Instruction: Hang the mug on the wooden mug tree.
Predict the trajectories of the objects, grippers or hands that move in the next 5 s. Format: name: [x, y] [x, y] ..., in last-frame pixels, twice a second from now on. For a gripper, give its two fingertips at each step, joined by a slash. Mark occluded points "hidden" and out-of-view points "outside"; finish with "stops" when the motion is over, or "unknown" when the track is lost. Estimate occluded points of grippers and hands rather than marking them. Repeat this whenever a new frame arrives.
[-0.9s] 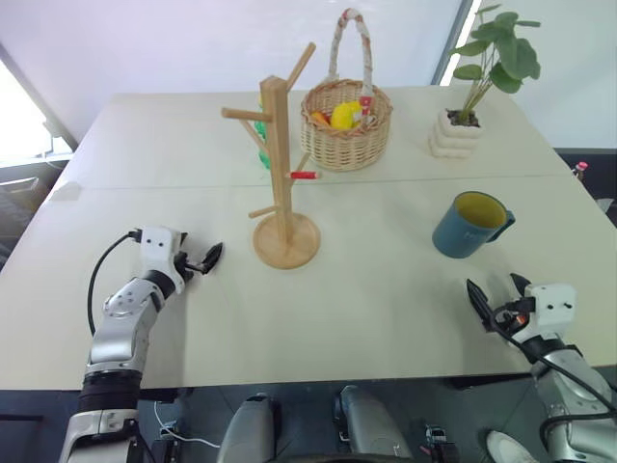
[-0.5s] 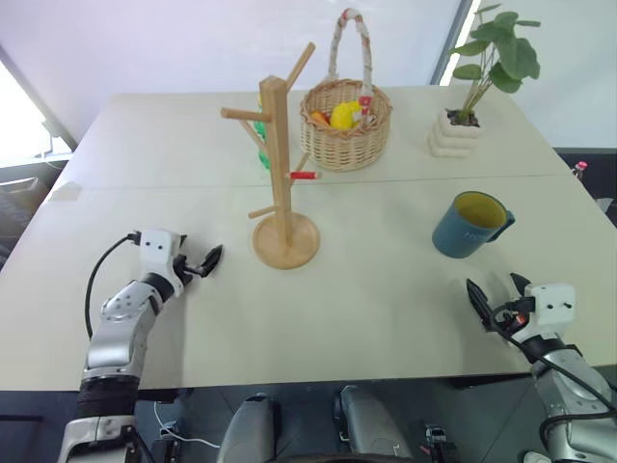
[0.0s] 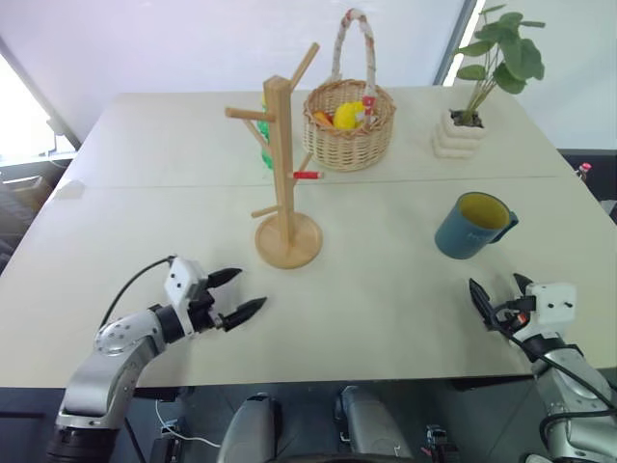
blue mug with yellow interior: [470, 225] [468, 224] [465, 223] [459, 220] [450, 218] [448, 221] [392, 240] [330, 231] [321, 222] [313, 214] [308, 209]
left gripper: [242, 270]/[267, 298] [266, 277]/[288, 310] [289, 283]/[308, 322] [290, 285]/[310, 325] [285, 282]/[306, 321] [283, 283]/[305, 322] [280, 282]/[301, 320] [253, 262]/[274, 298] [246, 251]/[269, 288] [240, 240]/[265, 277] [233, 226]/[260, 262]
right gripper: [469, 279]/[513, 273] [477, 256]/[521, 250] [484, 233]/[530, 227] [476, 224]/[518, 216] [465, 220]/[498, 212] [472, 213]/[479, 208] [419, 216]/[423, 208] [351, 188]/[349, 177] [337, 181]/[336, 171] [324, 174]/[324, 165] [316, 172]/[316, 163]

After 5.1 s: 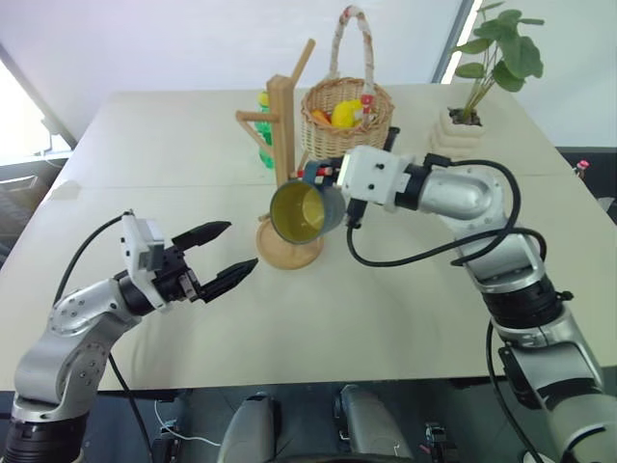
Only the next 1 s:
left gripper: [231, 223]/[258, 258] [214, 227]/[245, 254] [193, 231]/[228, 248]
right gripper: [314, 172]/[314, 163] [347, 189]/[359, 169] [389, 202]/[412, 183]

